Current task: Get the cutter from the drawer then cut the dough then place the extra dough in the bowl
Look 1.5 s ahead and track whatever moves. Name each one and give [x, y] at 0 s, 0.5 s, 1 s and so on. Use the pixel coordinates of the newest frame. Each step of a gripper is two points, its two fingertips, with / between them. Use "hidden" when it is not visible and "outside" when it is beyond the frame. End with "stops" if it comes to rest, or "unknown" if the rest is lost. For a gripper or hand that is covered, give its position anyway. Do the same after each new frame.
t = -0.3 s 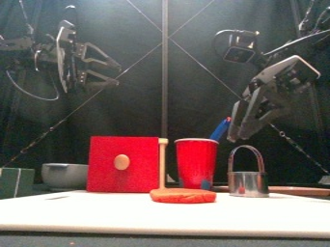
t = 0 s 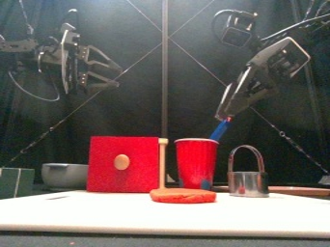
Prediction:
left gripper: [122, 71]/[119, 85] [134, 92]/[132, 98] [143, 119]/[140, 121] [145, 147]/[140, 147]
right gripper: [222, 121]/[216, 118] [206, 108]/[200, 103] [183, 115]/[176, 110] [140, 142]/[132, 137]

